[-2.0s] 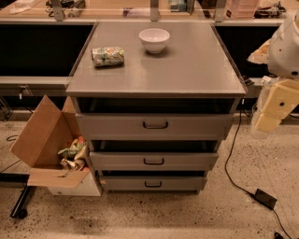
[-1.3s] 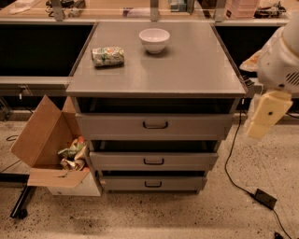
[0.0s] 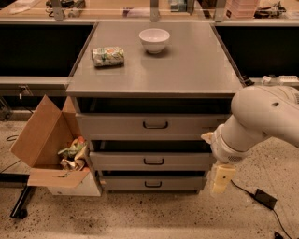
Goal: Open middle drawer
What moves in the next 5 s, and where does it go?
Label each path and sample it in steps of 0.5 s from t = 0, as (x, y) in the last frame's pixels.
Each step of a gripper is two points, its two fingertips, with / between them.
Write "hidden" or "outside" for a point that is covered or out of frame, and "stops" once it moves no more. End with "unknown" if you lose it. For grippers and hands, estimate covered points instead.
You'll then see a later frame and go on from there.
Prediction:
robot gripper: (201, 136)/(216, 195) (200, 146)/(215, 200) (199, 156)/(215, 206) (193, 156)/(208, 203) (186, 155)/(201, 200) (185, 152)/(196, 194) (185, 147)/(193, 188) (186, 147)/(191, 185) (185, 149)/(188, 182) (185, 150)/(191, 186) (186, 151)/(193, 190)

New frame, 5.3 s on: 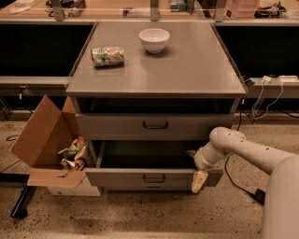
grey drawer with black handle: (154, 166) (154, 166) (154, 166) (154, 166) (154, 168) (154, 171) stops
robot gripper: (187, 152)/(195, 192) (187, 154)/(195, 195) (187, 160)/(196, 202) (187, 165)/(196, 207) (187, 169)/(192, 197) (187, 177)/(191, 194) (187, 181)/(191, 194) (187, 181)/(191, 194) (187, 181)/(191, 195) (187, 172)/(198, 207) (187, 175)/(202, 219)

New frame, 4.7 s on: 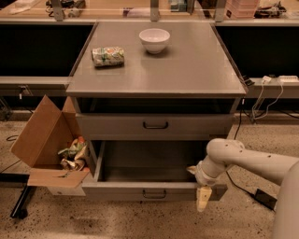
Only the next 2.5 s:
grey drawer with black handle: (154, 172) (154, 173) (154, 175) (154, 179) (154, 182) (154, 183)
robot gripper: (187, 169)/(200, 211) (186, 177)/(203, 223) (188, 186)/(199, 221) (191, 195)/(195, 212) (191, 193)/(202, 224) (190, 188)/(209, 237)

